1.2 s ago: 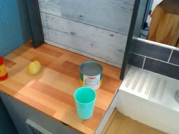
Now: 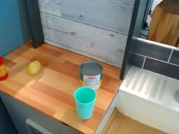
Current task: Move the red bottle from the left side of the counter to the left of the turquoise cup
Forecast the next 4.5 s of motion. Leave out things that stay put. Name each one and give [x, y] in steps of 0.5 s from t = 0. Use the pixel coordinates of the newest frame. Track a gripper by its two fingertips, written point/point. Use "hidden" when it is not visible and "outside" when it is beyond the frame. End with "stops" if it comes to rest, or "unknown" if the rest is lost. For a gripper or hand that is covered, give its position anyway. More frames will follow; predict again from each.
red bottle with yellow label: [1, 67] [1, 67] [1, 67] [6, 61] [15, 52] [27, 49] [44, 72] [58, 90] stops
black robot gripper: outside outside outside outside outside [15, 36]/[21, 38] [35, 59]/[41, 62] [50, 76]/[55, 80] [48, 77]/[55, 82] [47, 78]/[56, 86]

